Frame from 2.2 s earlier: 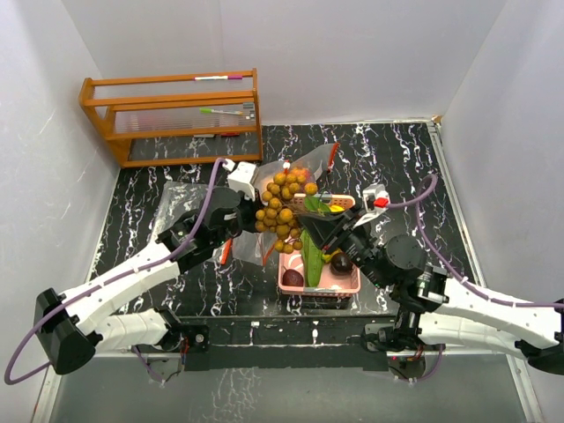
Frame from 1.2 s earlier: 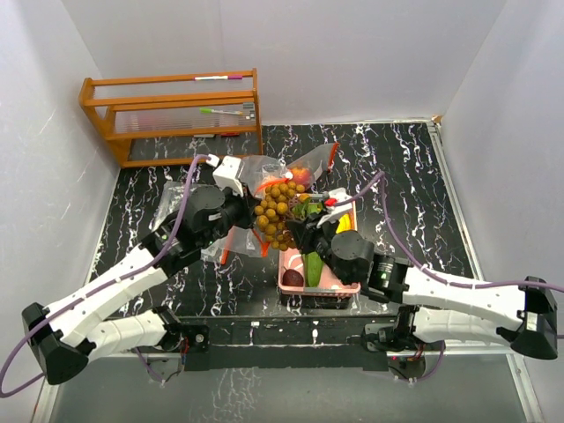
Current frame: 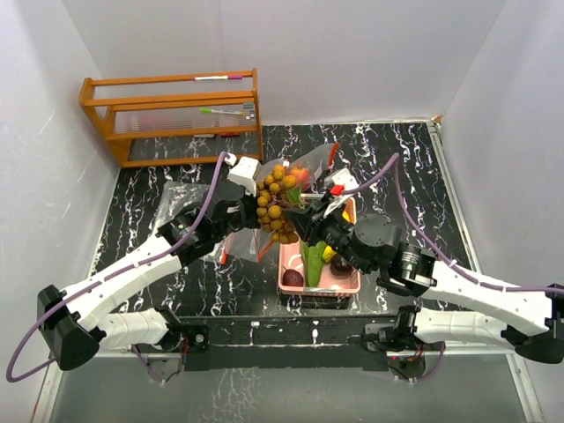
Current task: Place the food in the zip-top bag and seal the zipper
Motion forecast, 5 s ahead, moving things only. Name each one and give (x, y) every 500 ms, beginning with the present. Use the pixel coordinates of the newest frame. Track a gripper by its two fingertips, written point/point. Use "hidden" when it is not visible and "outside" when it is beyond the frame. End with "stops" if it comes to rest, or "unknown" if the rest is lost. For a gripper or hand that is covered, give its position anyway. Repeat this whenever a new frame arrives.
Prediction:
bunch of yellow-brown longans: (278, 204) (273, 221) (268, 236) (272, 224) (275, 213) (278, 204) (278, 198) (278, 197) (279, 204) stops
clear zip-top bag with orange zipper: (258, 214) (259, 210) (260, 205) (260, 198) (261, 192) (260, 186) (257, 185) (258, 196) (265, 230) (266, 223) (267, 218)
robot's left gripper: (265, 205)/(266, 206) (261, 197)/(262, 198) (265, 202)/(266, 202) (267, 205)/(268, 206) (272, 205)/(273, 206) (280, 211)/(280, 212) (284, 208)/(285, 208) (279, 204)/(279, 205) (264, 191)/(265, 191) (263, 184)/(264, 184) (265, 186)/(266, 186)
robot's right gripper: (285, 210)/(288, 207) (269, 233)/(272, 231) (274, 238)/(277, 236) (274, 223)/(277, 222) (273, 216)/(277, 215) (283, 191)/(286, 192) (285, 180)/(288, 181) (271, 187)/(274, 188) (274, 196)/(293, 196) (303, 202)/(319, 202) (298, 198)/(309, 197)

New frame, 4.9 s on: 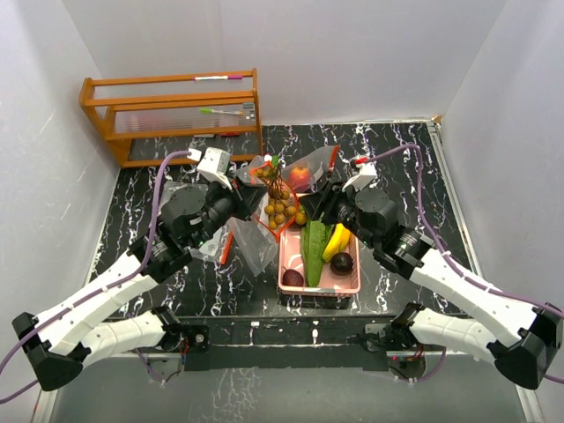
bunch of yellow-brown longans: (281, 201) (280, 201) (275, 199) (249, 202) (240, 211) (251, 220) (257, 240) (259, 239) (255, 244) (249, 251) (245, 245)
clear zip-top bag with orange zipper: (267, 218) (264, 217) (265, 210) (253, 197) (250, 194) (252, 206) (261, 229) (262, 228) (260, 233) (258, 240) (254, 233)
zip-top bag of peaches: (304, 173) (304, 173) (306, 173) (324, 171) (335, 170) stops
robot's left gripper: (266, 186)/(267, 186) (265, 186)/(266, 186) (261, 192)/(262, 193) (248, 192)/(249, 192) (257, 165)/(258, 165) (248, 189)/(249, 189) (245, 210)/(246, 210) (248, 206)/(249, 206) (243, 192)/(244, 192) (247, 207)/(248, 207) (260, 213)/(261, 213)
robot's right gripper: (301, 197)/(313, 197) (288, 199)/(296, 197) (294, 187)/(296, 187) (290, 194)/(291, 193) (281, 192)/(283, 191) (279, 207)/(281, 207) (287, 209)/(309, 207) (308, 218)/(337, 217) (320, 219)/(347, 220) (324, 223)/(350, 224) (325, 224)/(351, 226)

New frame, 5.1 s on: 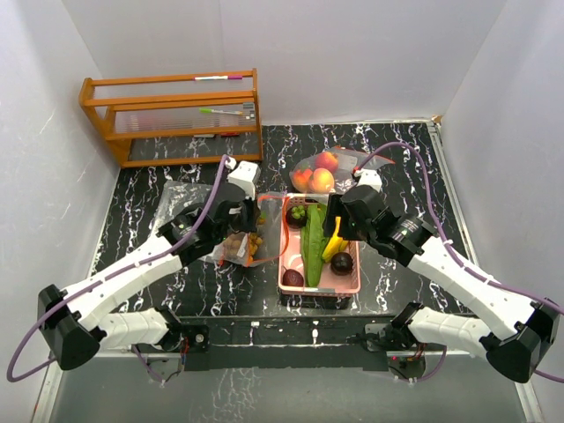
bunch of yellow-brown longans: (244, 243) (261, 242) (261, 243) (260, 245) stops
clear zip-top bag with orange zipper: (253, 232) (263, 230) (264, 231) stops
robot's left gripper: (259, 211)/(260, 211) (260, 213)/(261, 213) (262, 214)/(263, 214) (263, 214)/(267, 216) (256, 210)/(285, 222) (251, 192)/(281, 207) (242, 187)/(274, 202) (245, 188)/(276, 203) (256, 196)/(284, 213) (260, 201)/(286, 217) (256, 203)/(282, 220)
robot's right gripper: (325, 224)/(351, 226) (325, 224)/(351, 225) (312, 205)/(338, 207) (306, 201)/(331, 204) (304, 199)/(328, 202) (306, 186)/(327, 191) (312, 178)/(325, 186) (316, 186)/(331, 193) (331, 211)/(351, 215) (321, 257)/(345, 257) (326, 262)/(351, 262)

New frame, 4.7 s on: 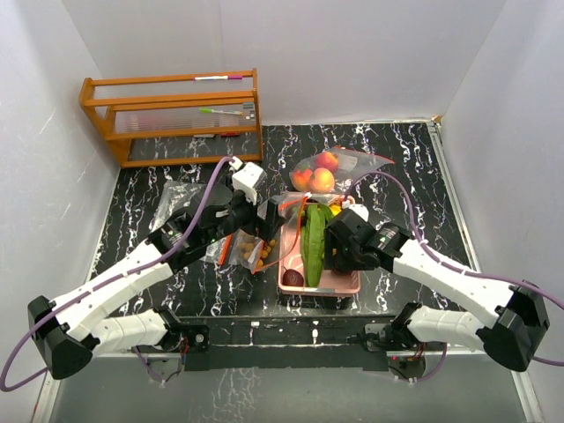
dark round plum: (342, 263) (342, 263) (337, 266) hidden hidden hidden hidden (274, 256) stops
robot's left gripper: (259, 202)/(285, 219) (252, 203)/(279, 220) (250, 202)/(277, 218) (248, 201)/(275, 218) (248, 201)/(276, 218) (243, 200)/(272, 215) (233, 197)/(263, 210) (233, 196)/(265, 210) (237, 193)/(269, 207) (235, 192)/(267, 207) (233, 190)/(265, 205)
robot's right gripper: (326, 265)/(352, 265) (327, 260)/(352, 258) (324, 267)/(349, 263) (326, 269)/(347, 266) (316, 233)/(338, 231) (285, 227)/(305, 221) (272, 234)/(300, 225) (277, 224)/(308, 214) (311, 187)/(342, 193) (301, 197)/(323, 206) (292, 206)/(312, 214)

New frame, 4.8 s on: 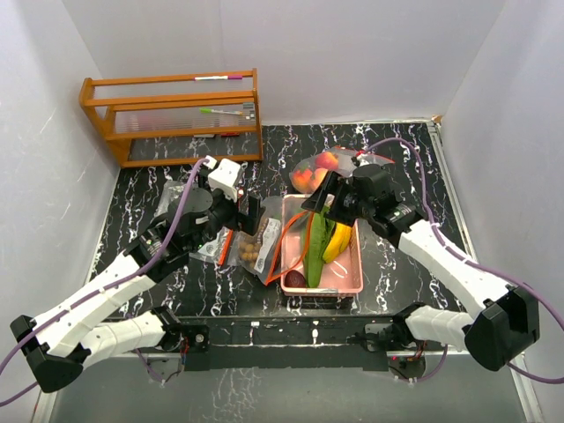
bunch of yellow-brown longans: (254, 247) (255, 244) (265, 228) (266, 231) (266, 246) (267, 251) (269, 248) (269, 252) (264, 243) (248, 220) (254, 242)
clear zip-top bag with orange zipper: (268, 240) (264, 242) (276, 223) (282, 224) (285, 238) (286, 239) (286, 237) (286, 239) (281, 231) (261, 206) (261, 223)
dark round plum: (272, 256) (269, 255) (278, 239) (285, 239) (291, 250) (295, 254) (300, 253) (300, 254) (295, 244) (276, 212) (286, 227)
robot's left gripper: (233, 191)/(265, 206) (229, 187)/(262, 203) (228, 171)/(260, 196) (225, 182)/(249, 223) (255, 191)/(272, 231) (271, 187)/(284, 215) (278, 197)/(279, 200) (281, 192)/(287, 205) (287, 197)/(288, 198) (256, 167)/(257, 168) (263, 189)/(264, 190)
robot's right gripper: (303, 205)/(324, 214) (285, 223)/(288, 224) (277, 187)/(278, 185) (276, 209)/(277, 207) (278, 216)/(278, 213) (280, 217)/(280, 215) (282, 215)/(283, 213) (284, 218)/(284, 215) (287, 216)/(287, 213) (292, 208)/(311, 176) (290, 185)/(301, 166)

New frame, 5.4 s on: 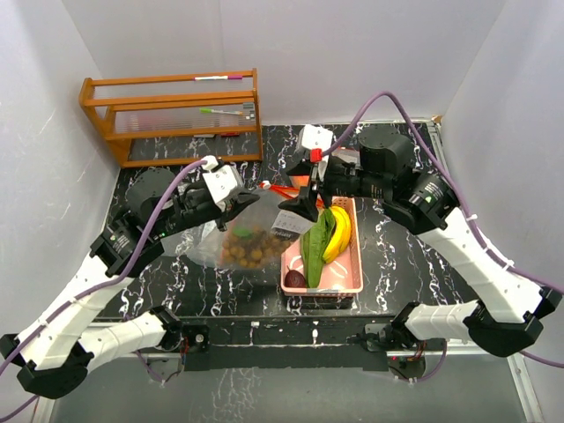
bunch of yellow-brown longans: (251, 247) (251, 258) (247, 246) (250, 256) (250, 256) (250, 260) (246, 248) (248, 258) (251, 247) stops
robot's left gripper: (259, 195)/(260, 196) (261, 204)/(262, 205) (261, 204)/(261, 205) (260, 204)/(261, 205) (260, 204)/(260, 205) (258, 204)/(259, 205) (259, 205)/(259, 206) (258, 205)/(258, 206) (262, 202)/(263, 203) (269, 205)/(270, 206) (263, 196)/(264, 198)
robot's right gripper: (278, 203)/(285, 172) (274, 208)/(275, 181) (268, 211)/(268, 184) (266, 211)/(266, 188) (262, 205)/(261, 182) (261, 197)/(261, 188) (262, 201)/(261, 190) (261, 197)/(260, 192) (260, 199)/(259, 195) (260, 199)/(260, 195) (264, 195)/(265, 190)

